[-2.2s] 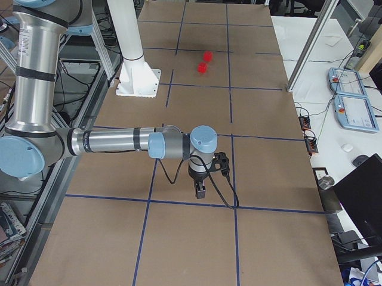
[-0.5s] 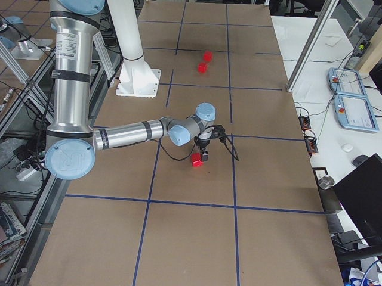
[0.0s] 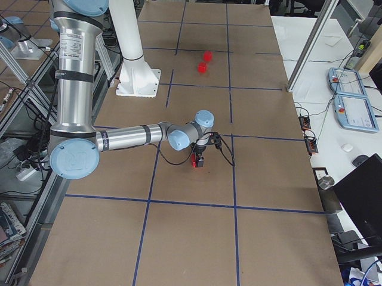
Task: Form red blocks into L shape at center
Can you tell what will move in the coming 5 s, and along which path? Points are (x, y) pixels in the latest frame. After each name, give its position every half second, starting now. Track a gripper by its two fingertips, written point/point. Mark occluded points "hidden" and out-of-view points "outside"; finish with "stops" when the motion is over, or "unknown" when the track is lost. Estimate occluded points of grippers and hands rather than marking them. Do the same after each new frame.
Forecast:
red block: (196, 160) (198, 156) (199, 151) (201, 122) (204, 93) (204, 80) (203, 80) (201, 81) stops
robot's right gripper: (194, 153)/(197, 167) (192, 156)/(196, 168) (197, 145)/(199, 153) (205, 107)/(206, 114) (203, 86)/(203, 91) (201, 79)/(201, 84) (200, 81)/(199, 86) (199, 82)/(198, 87) (198, 82)/(198, 88) (206, 72)/(205, 82) (227, 76)/(227, 87)

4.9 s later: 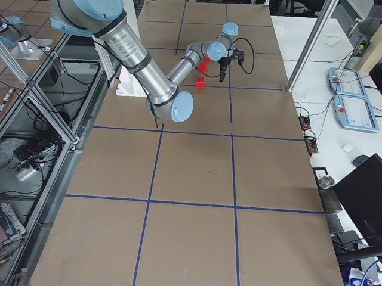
red block: (202, 68) (202, 68) (202, 68) (202, 68) (202, 68) (202, 68) (202, 68) (202, 68) (202, 68) (206, 70) (209, 72)
robot's left gripper: (207, 2)/(205, 7) (212, 1)/(210, 5) outside/(217, 3) outside/(218, 5) (217, 22)/(213, 26) (209, 46)/(206, 52) (207, 60)/(204, 66) (205, 65)/(202, 72) (204, 67)/(202, 74) (204, 69)/(203, 73) (210, 73)/(209, 77)
robot's right gripper: (221, 73)/(221, 83) (238, 94)/(240, 106) (233, 131)/(239, 146) (200, 166)/(205, 184) (183, 181)/(187, 201) (182, 182)/(186, 202) stops

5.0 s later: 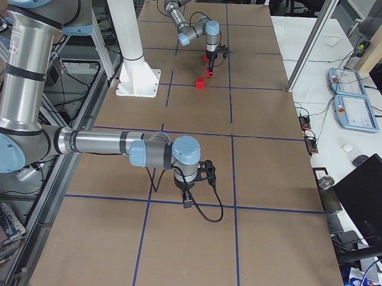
red block: (209, 72) (211, 77) (211, 81) (209, 83) stops
robot's left gripper: (210, 74)/(210, 78) (213, 80)/(213, 85) (211, 83)/(211, 88) (210, 84)/(209, 89) (209, 84)/(209, 89) (208, 85)/(208, 90) (208, 85)/(208, 90) (208, 85)/(208, 90) (208, 82)/(207, 90) (213, 74)/(212, 82) (217, 56)/(215, 63)

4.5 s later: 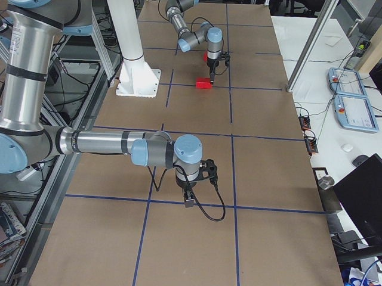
red block: (208, 56) (208, 56) (208, 56) (208, 56) (207, 56) (207, 57) (207, 57) (208, 55) (209, 53) (211, 61) (212, 68)
robot's left gripper: (213, 73)/(213, 81) (216, 56)/(214, 62) (213, 51)/(210, 57) (212, 53)/(209, 59) (209, 56)/(206, 62) (208, 59)/(205, 65) (208, 60)/(206, 64) (210, 54)/(210, 59) (207, 56)/(212, 59) (207, 67)/(215, 68) (207, 74)/(215, 75)

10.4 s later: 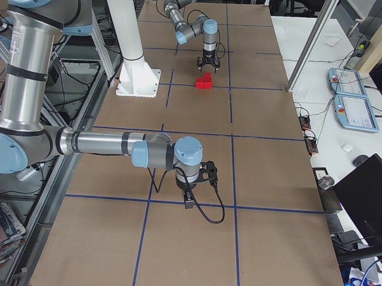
robot's left gripper: (201, 75)/(213, 75) (203, 58)/(215, 61) (209, 42)/(217, 47) (218, 19)/(218, 25) outside/(212, 3) outside/(206, 2) stops

